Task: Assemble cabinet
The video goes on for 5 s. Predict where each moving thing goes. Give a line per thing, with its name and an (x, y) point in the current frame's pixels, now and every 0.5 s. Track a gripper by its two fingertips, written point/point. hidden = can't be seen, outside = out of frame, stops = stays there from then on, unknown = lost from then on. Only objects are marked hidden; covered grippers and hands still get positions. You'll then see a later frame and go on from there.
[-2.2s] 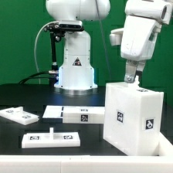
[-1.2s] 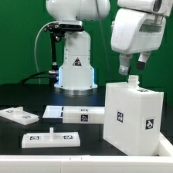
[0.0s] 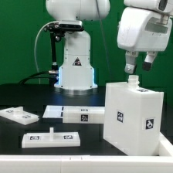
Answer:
gripper: (132, 72)/(145, 70) (140, 65)/(141, 62) (145, 68)/(139, 64) (148, 75)/(137, 69) (152, 90)/(132, 84) (150, 94)/(128, 89) (138, 100)/(117, 95) (137, 101)/(117, 95) (145, 98)/(126, 94) (155, 97)/(139, 92) (142, 100)/(124, 92)

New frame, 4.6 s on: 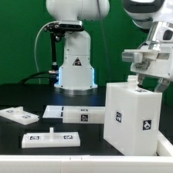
white cabinet body: (132, 118) (132, 118) (132, 118) (132, 118) (132, 118) (132, 119) (131, 119) (131, 120) (125, 115) (120, 111) (104, 99)
gripper: (155, 97)/(138, 92) (142, 100)/(124, 92) (139, 106)/(121, 94) (140, 105)/(121, 92) (135, 104)/(115, 90) (126, 106)/(108, 91) (121, 101)/(112, 95) (117, 98)/(116, 97) (114, 89)/(113, 88) (110, 87)/(110, 87) (99, 74)/(100, 74)

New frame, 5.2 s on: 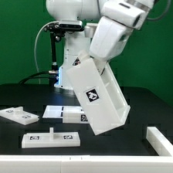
white cabinet body: (98, 94) (81, 90) (75, 95) (81, 109) (81, 114) (92, 115) (97, 118) (107, 126) (117, 133) (124, 136) (131, 138)
gripper: (98, 74)/(98, 74) (89, 74)/(90, 74) (82, 77)/(83, 77) (91, 87)/(92, 86) (91, 90)/(93, 90) (110, 92)/(111, 91) (118, 99)/(120, 98) (135, 112)/(136, 112) (137, 124)/(139, 124) (147, 135)/(148, 134) (149, 134)/(151, 134)

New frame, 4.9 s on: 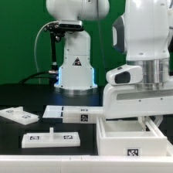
gripper: (149, 134)/(151, 134) (149, 134)/(151, 134) (150, 134)/(152, 134) (150, 134)/(152, 133) (133, 135)/(152, 134) (125, 126)/(160, 123) (114, 102)/(150, 100) (87, 102)/(123, 100) (60, 106)/(97, 103) (44, 119)/(81, 117) (27, 131)/(64, 130)

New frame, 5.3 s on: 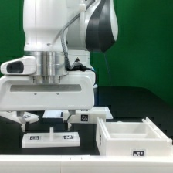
white cabinet door with handle: (51, 139) (51, 139) (51, 139) (51, 139) (51, 139) (51, 139) (51, 140) (51, 134) (57, 123) (63, 113) (71, 107)
gripper: (29, 131)/(61, 130) (41, 130)/(49, 130) (47, 131)/(47, 131) (48, 131)/(54, 131) (33, 136)/(62, 135) (31, 138)/(67, 137) (38, 138)/(60, 137) (47, 134)/(50, 134) (57, 117)/(60, 117) (59, 111)/(62, 111) (65, 106)/(67, 106)

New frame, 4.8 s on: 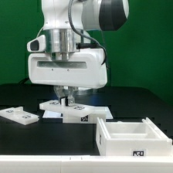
white cabinet door with handle: (67, 108) (81, 105) (109, 105) (118, 104) (127, 104) (128, 105) (129, 103) (120, 104) (120, 107) (124, 108) (127, 109)
gripper: (64, 105)/(66, 105) (78, 99)/(80, 100) (106, 101)/(106, 102) (120, 104)/(121, 105) (127, 100)/(128, 101) (127, 101)/(128, 102) (128, 99)/(128, 100) (116, 100)/(117, 101) (119, 103)/(120, 104) (122, 105)/(123, 106) (126, 105)/(127, 106)

